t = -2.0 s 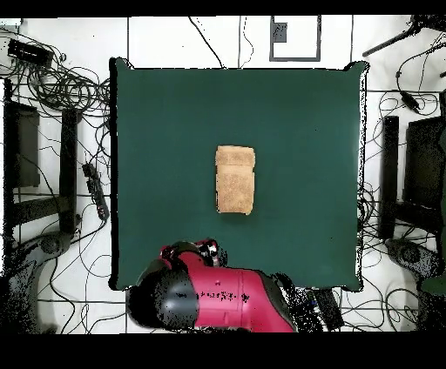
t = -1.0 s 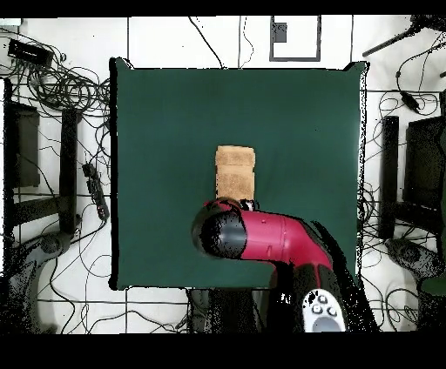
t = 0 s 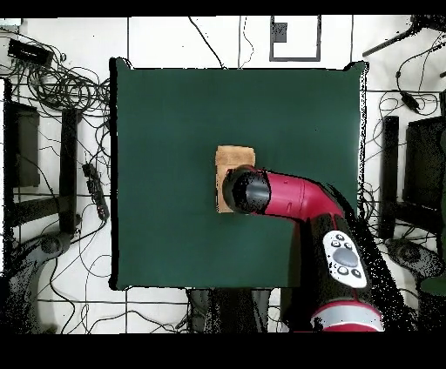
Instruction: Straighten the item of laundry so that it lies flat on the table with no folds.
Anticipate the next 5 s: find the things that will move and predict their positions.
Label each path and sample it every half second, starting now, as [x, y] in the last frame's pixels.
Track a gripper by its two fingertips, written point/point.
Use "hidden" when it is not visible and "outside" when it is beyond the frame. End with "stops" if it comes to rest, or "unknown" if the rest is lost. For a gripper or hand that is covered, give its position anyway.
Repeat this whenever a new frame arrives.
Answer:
gripper: [242, 175]/[256, 175] [251, 152]/[265, 152] [247, 133]/[260, 134] [237, 127]/[250, 127] [236, 140]/[250, 138] [248, 153]/[261, 151] [259, 144]/[272, 144] [260, 139]/[273, 140] [258, 135]/[270, 137] [254, 130]/[266, 134] [249, 134]/[261, 138]

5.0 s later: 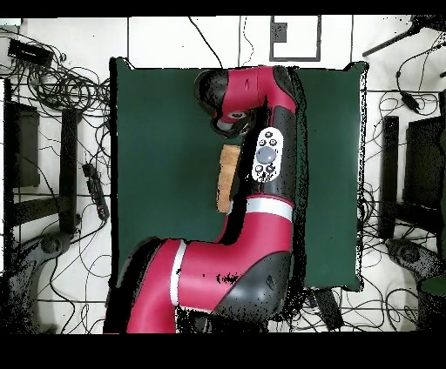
gripper: [249, 134]/[261, 138] [243, 142]/[255, 145] [242, 152]/[253, 155] [246, 157]/[257, 160] [247, 157]/[258, 159] [250, 159]/[261, 161] [247, 161]/[258, 163] [248, 165]/[259, 167] [252, 167]/[260, 169] [256, 168]/[256, 168] [251, 169]/[251, 169]

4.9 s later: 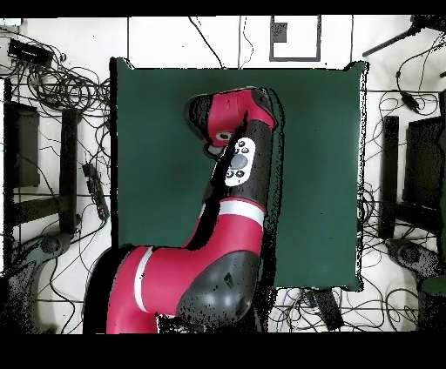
tan towel: hidden hidden hidden hidden hidden [226, 150] [241, 138] [243, 139] [239, 141] [241, 143] [244, 148]
gripper: [251, 169]/[251, 169] [232, 171]/[232, 171] [213, 169]/[213, 169] [207, 168]/[207, 168] [214, 162]/[214, 162] [245, 135]/[245, 135] [267, 128]/[267, 128] [255, 128]/[255, 128] [234, 124]/[234, 124] [247, 129]/[247, 129] [264, 145]/[264, 145]

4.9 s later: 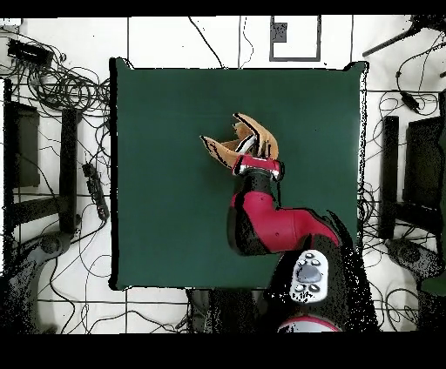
tan towel: [244, 146] [245, 154] [242, 158] [239, 166] [241, 177] [241, 185] [242, 193] [246, 207] [249, 226] [249, 239] [272, 253]
gripper: [261, 140]/[261, 140] [264, 153]/[264, 153] [254, 159]/[254, 159] [247, 167]/[247, 167] [258, 178]/[258, 178] [258, 189]/[258, 189] [256, 202]/[256, 202] [267, 221]/[267, 221] [272, 241]/[272, 241] [265, 266]/[265, 266] [296, 272]/[296, 272]

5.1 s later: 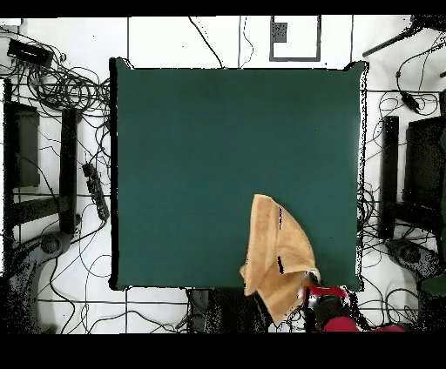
tan towel: [278, 256] [286, 255] [291, 254] stops
gripper: [313, 272]/[313, 272] [339, 279]/[353, 281] [346, 262]/[360, 260] [346, 249]/[362, 247] [307, 224]/[320, 217] [261, 225]/[274, 221] [272, 249]/[285, 247] [279, 261]/[292, 261] [279, 261]/[292, 262] [279, 261]/[292, 262] [280, 257]/[292, 260]

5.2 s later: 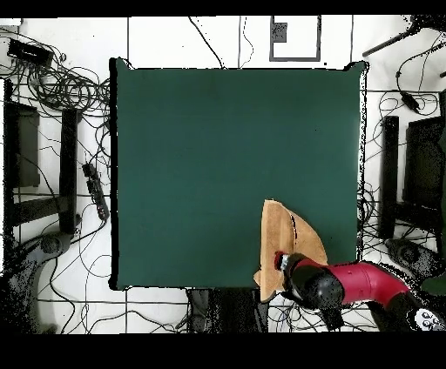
gripper: [280, 253]/[292, 257] [276, 246]/[289, 249] [275, 238]/[288, 242] [278, 232]/[290, 234] [268, 230]/[281, 232] [265, 230]/[278, 232] stops

